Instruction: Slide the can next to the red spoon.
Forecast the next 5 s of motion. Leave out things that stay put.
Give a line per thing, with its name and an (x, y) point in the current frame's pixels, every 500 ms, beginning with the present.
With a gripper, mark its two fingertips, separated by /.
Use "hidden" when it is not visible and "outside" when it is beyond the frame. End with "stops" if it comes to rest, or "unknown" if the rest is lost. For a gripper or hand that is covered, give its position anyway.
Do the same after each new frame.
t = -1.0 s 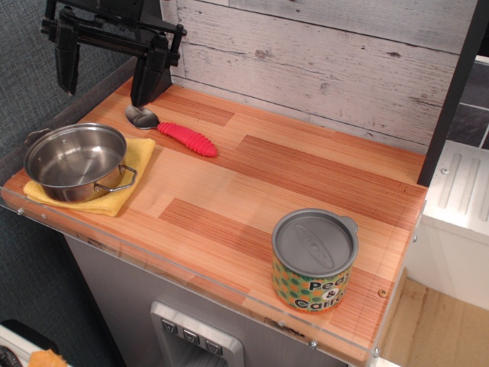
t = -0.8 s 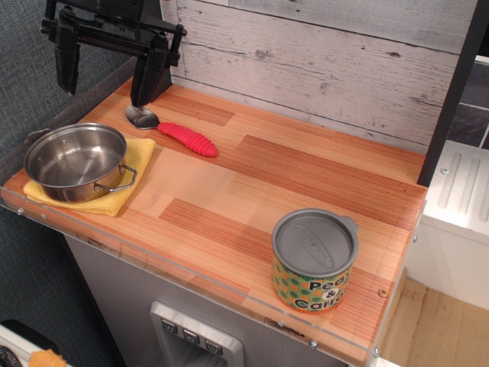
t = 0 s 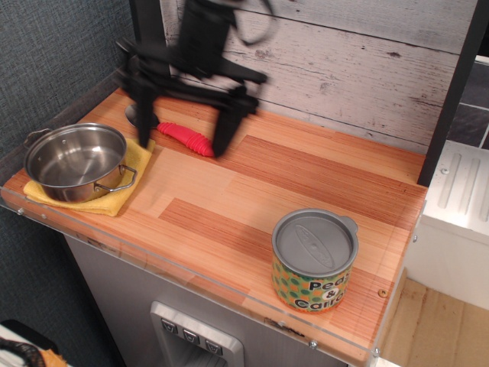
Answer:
peas and carrots can: (313, 260) (313, 260) (313, 260) (310, 257) (299, 240) (276, 206) (261, 177) (266, 155) (269, 137) stops
black robot gripper: (144, 147)/(217, 157) (238, 232)/(314, 238) (324, 323)/(403, 331) (290, 331)/(361, 330) (265, 295)/(332, 291) (254, 244)/(314, 238) (241, 205)/(298, 201) (247, 180)/(301, 177) (250, 158)/(302, 157) (259, 154)/(316, 155) (302, 167)/(368, 171)

